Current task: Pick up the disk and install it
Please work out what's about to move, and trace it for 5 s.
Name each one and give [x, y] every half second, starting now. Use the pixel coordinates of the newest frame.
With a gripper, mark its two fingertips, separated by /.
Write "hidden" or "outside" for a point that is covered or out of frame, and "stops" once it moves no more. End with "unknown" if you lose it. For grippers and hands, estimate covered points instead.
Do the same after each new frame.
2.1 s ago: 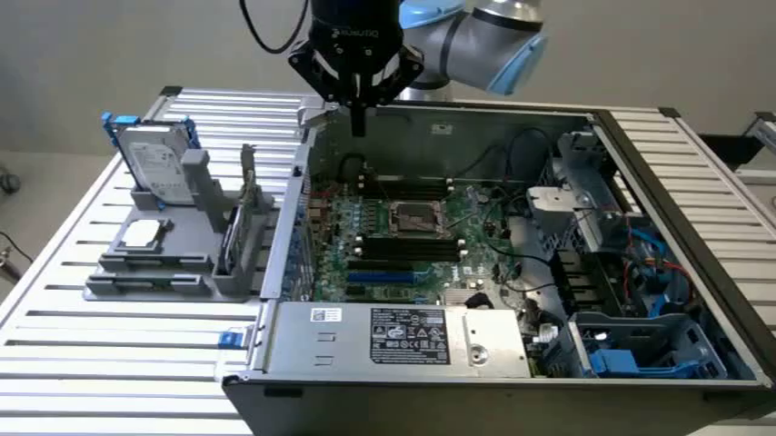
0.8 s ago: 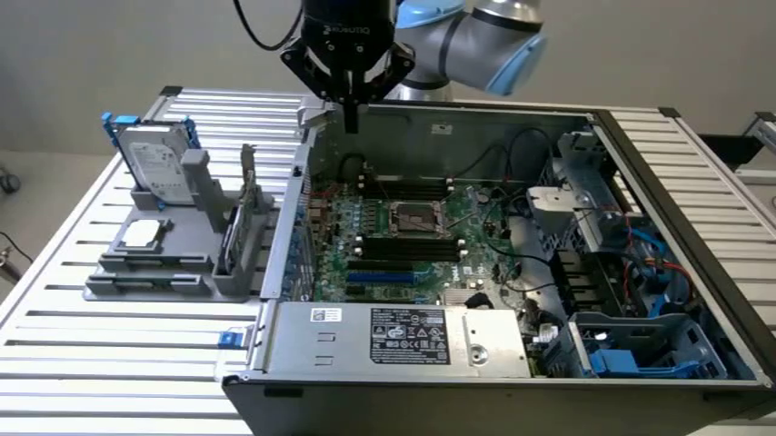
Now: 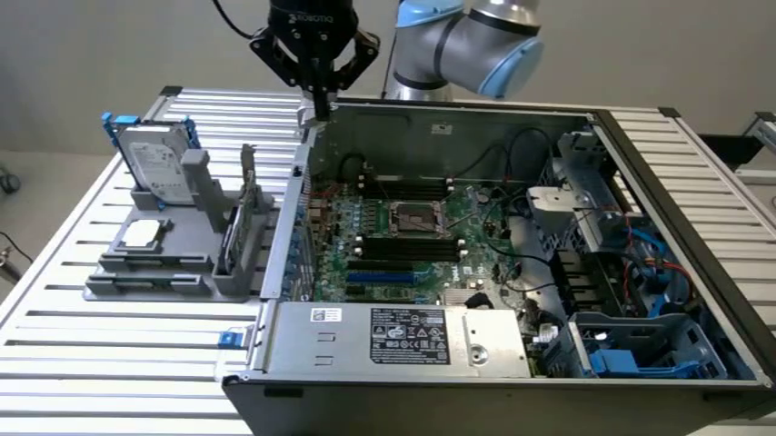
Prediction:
gripper: [328, 123]/[328, 123] [309, 118]/[308, 118] [289, 115]/[289, 115] [270, 111]/[269, 111] [251, 108]/[250, 108] [232, 106]/[231, 106] [213, 104]/[213, 103] [195, 101]/[194, 101] [177, 99]/[176, 99] [159, 98]/[159, 98] [142, 100]/[142, 100]

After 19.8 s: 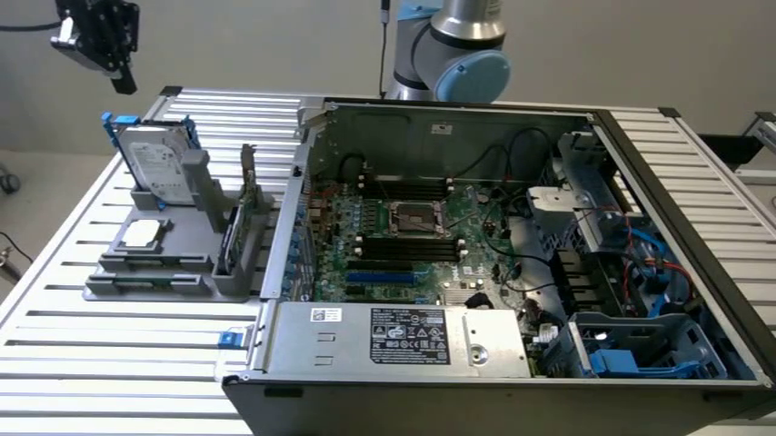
gripper: [130, 95]/[130, 95] [127, 96]/[127, 96] [124, 97]/[124, 97] [120, 99]/[120, 100] [122, 99]/[118, 103] [125, 96]/[115, 108] [128, 97]/[115, 115] [131, 103]/[117, 121] [133, 110]/[120, 128] [136, 115]/[123, 133] [138, 121]/[126, 139]

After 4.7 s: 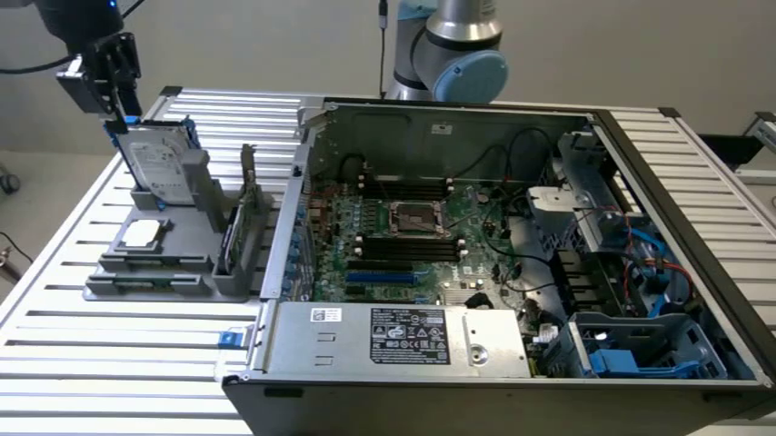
gripper: [137, 118]/[124, 136] [139, 123]/[127, 141] [141, 128]/[130, 147] [142, 133]/[131, 151] stops

